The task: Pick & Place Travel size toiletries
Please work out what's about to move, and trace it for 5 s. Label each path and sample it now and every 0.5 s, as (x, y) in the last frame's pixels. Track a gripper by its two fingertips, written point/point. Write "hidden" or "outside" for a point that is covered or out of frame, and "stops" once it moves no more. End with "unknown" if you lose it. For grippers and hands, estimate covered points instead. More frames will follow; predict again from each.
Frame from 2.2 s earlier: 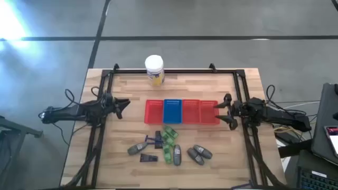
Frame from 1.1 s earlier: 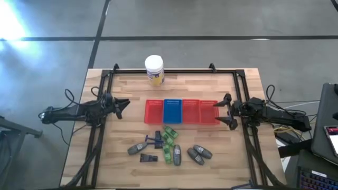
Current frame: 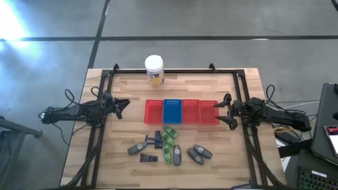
grey roll-on bottle: (203, 151) (203, 151) (203, 151) (203, 151) (203, 151) (203, 151) (203, 151) (203, 151) (203, 148) (206, 126) (210, 104)
robot's right gripper: (214, 117)/(213, 107) (214, 116)/(213, 107) (216, 110)/(213, 111) (218, 118)/(213, 119) (212, 137)/(214, 134) (210, 151)/(213, 147) (207, 160)/(212, 150) (204, 157)/(208, 147) (205, 152)/(207, 146) (208, 125)/(214, 123) (205, 109)/(211, 110)

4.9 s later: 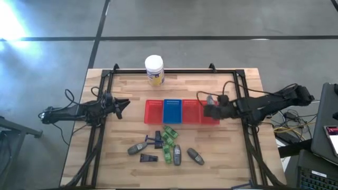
grey roll-on bottle: (211, 104) (207, 107) (206, 111) (205, 112) (205, 112) (205, 112) (205, 112) (205, 112) (205, 113) (204, 113) hidden
grey roll-on bottle: (195, 156) (195, 156) (195, 156) (195, 156) (195, 156) hidden hidden (210, 121) (211, 112) (212, 113) hidden
robot's right gripper: (207, 110)/(213, 111) (202, 114)/(208, 115) (200, 116)/(209, 117) (197, 140)/(203, 133) (190, 159)/(195, 149) (189, 161)/(196, 151) (197, 150)/(201, 144) (210, 112)/(217, 112) (208, 110)/(216, 110) (198, 111)/(209, 109) (187, 132)/(196, 129)

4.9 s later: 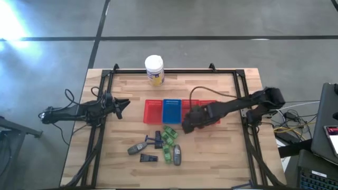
grey roll-on bottle: (177, 155) (177, 155) (177, 155) (177, 155) hidden hidden hidden (208, 112) (208, 113) (208, 113) hidden
robot's left gripper: (129, 100)/(130, 102) (129, 100)/(130, 102) (129, 100)/(130, 102) (129, 101)/(130, 102) (129, 101)/(131, 102) (129, 101)/(131, 102) (129, 101)/(131, 102) (129, 101)/(131, 102) (129, 101)/(131, 102) (129, 101)/(131, 102) (132, 106)/(132, 106)
robot's right gripper: (189, 128)/(198, 125) (184, 141)/(193, 137) (177, 155)/(187, 152) (173, 159)/(184, 156) (177, 157)/(185, 156) (185, 145)/(192, 143) (207, 115)/(214, 115) (209, 114)/(217, 114) (196, 112)/(207, 110) (188, 116)/(197, 113) (187, 122)/(195, 119)

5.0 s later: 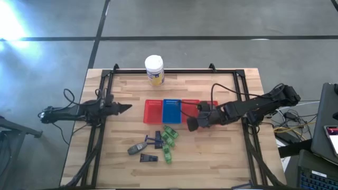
grey roll-on bottle: (137, 148) (137, 148) (137, 148) (137, 148) (137, 148) (137, 148) (137, 148) (139, 144) (150, 127) (161, 110) (170, 95)
robot's left gripper: (132, 106)/(132, 106) (130, 123)/(130, 124) (128, 136)/(129, 138) (138, 140)/(139, 143) (142, 142)/(145, 147) (141, 142)/(143, 152) (139, 144)/(141, 151) (143, 140)/(146, 147) (154, 106)/(155, 111) (165, 92)/(162, 96) (171, 88)/(169, 91)
robot's right gripper: (187, 122)/(195, 119) (188, 122)/(194, 119) (188, 122)/(195, 120) (187, 123)/(195, 119) (187, 124)/(196, 119) (188, 124)/(196, 120) (189, 124)/(195, 120) (188, 124)/(194, 120) (180, 125)/(185, 120) (174, 110)/(179, 105) (172, 109)/(177, 102)

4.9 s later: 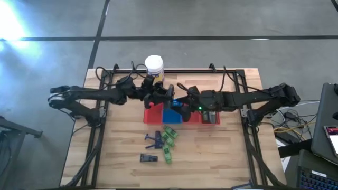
grey roll-on bottle: (170, 96) (172, 91) (177, 91) (179, 92) (180, 93) (180, 95) (187, 100) (196, 106) (205, 111) stops
robot's left gripper: (171, 90)/(168, 93) (172, 84)/(171, 88) (178, 86)/(177, 89) (181, 87)/(179, 90) (181, 87)/(179, 91) (181, 90)/(179, 95) (171, 93)/(171, 100) (163, 98)/(164, 105) (158, 105)/(161, 111) (155, 110)/(156, 117) (149, 125)/(146, 135)
robot's right gripper: (171, 108)/(176, 101) (174, 102)/(180, 95) (173, 100)/(179, 94) (173, 99)/(179, 94) (173, 99)/(177, 95) (174, 100)/(177, 96) (189, 104)/(193, 101) (202, 118)/(207, 118) (202, 116)/(209, 116) (202, 117)/(210, 116) (200, 121)/(207, 117)

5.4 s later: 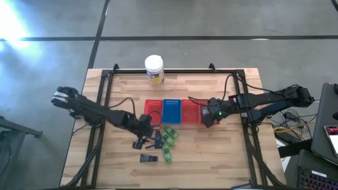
blue disposable razor: (152, 138) (152, 138) (151, 135) hidden hidden (152, 115) stops
blue disposable razor: (154, 145) (154, 145) (154, 145) (154, 145) (154, 145) (154, 145) (154, 145) hidden hidden hidden (149, 132)
robot's left gripper: (154, 133)/(151, 141) (155, 136)/(153, 142) (154, 138)/(154, 139) (153, 112)/(154, 113) (155, 110)/(156, 110) (154, 111)/(159, 112) (154, 135)/(153, 143) (157, 142)/(156, 149) (158, 144)/(158, 148) (155, 146)/(156, 147) (154, 114)/(155, 114)
robot's right gripper: (201, 122)/(208, 118) (202, 122)/(208, 118) (203, 121)/(208, 117) (202, 118)/(208, 113) (202, 116)/(208, 112) (203, 116)/(208, 112) (203, 117)/(209, 112) (205, 118)/(211, 113) stops

